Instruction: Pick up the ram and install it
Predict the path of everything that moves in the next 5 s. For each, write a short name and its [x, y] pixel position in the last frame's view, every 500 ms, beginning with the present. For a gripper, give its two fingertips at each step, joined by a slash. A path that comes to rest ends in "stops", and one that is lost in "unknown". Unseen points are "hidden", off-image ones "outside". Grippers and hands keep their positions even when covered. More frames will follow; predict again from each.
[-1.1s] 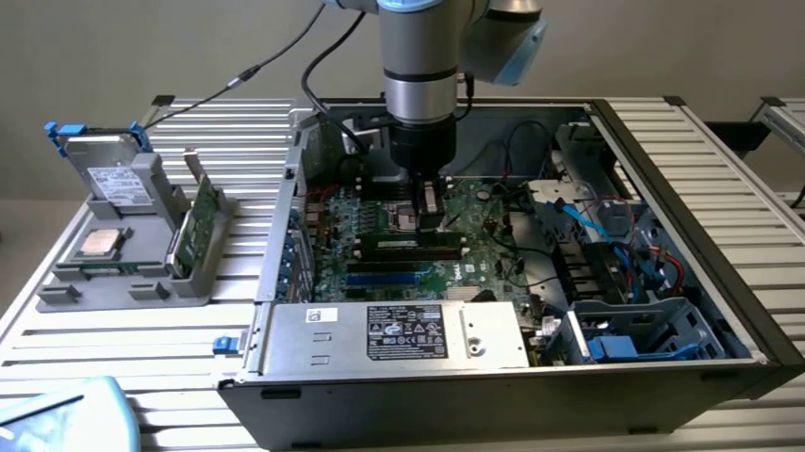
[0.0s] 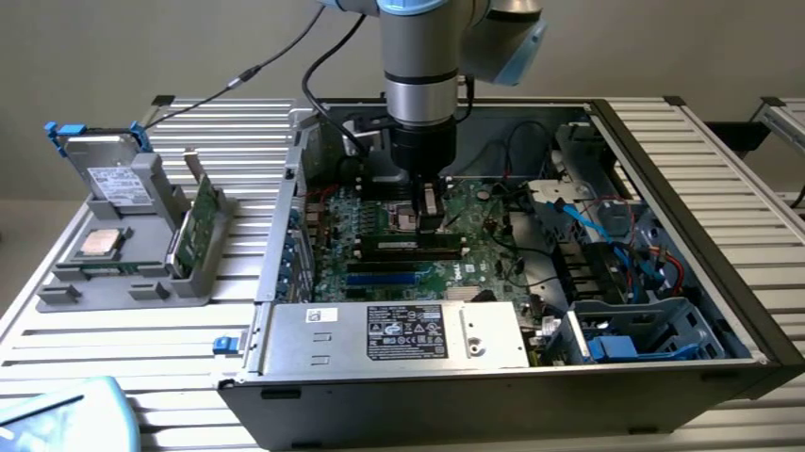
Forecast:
gripper: [425, 238]/[425, 240] [425, 239]/[425, 241] [425, 240]/[425, 241] [425, 240]/[425, 242] [424, 241]/[425, 242] [424, 241]/[425, 242] [424, 241]/[425, 243] [423, 236]/[426, 247] [421, 229]/[425, 249] [413, 221]/[417, 240] [412, 219]/[416, 238]

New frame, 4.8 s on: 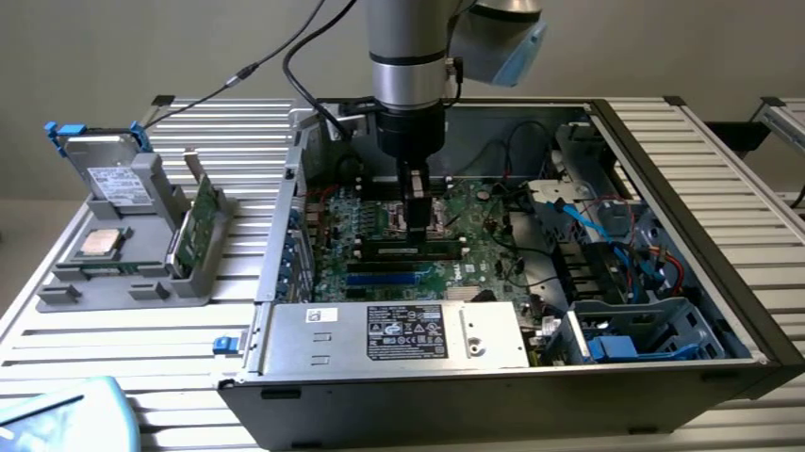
gripper: [412, 219]/[416, 239] [413, 222]/[415, 237] [414, 228]/[414, 232] [414, 230]/[414, 230] [414, 230]/[414, 230] [414, 230]/[414, 230] [418, 231]/[419, 231] [429, 234]/[429, 234] stops

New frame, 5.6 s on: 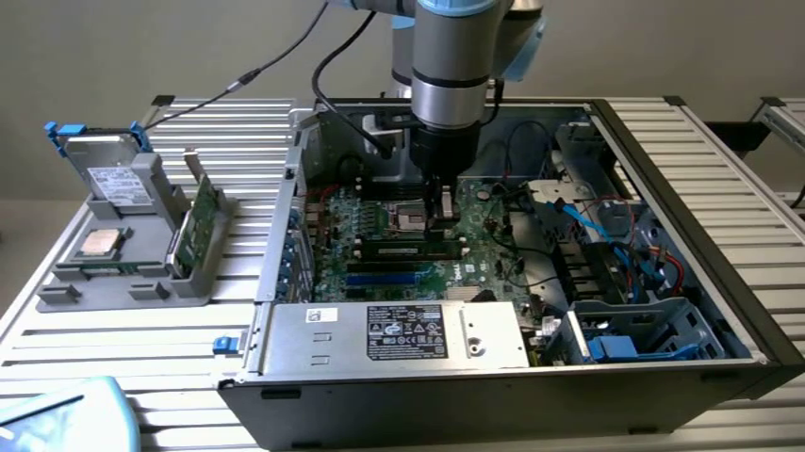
gripper: [433, 236]/[433, 237] [433, 239]/[433, 239] [433, 240]/[433, 241] [430, 239]/[430, 239] [423, 239]/[423, 239] [415, 239]/[415, 239] [410, 239]/[410, 240] [410, 242]/[410, 242] [410, 235]/[410, 235] [413, 229]/[413, 229] [419, 228]/[419, 228]

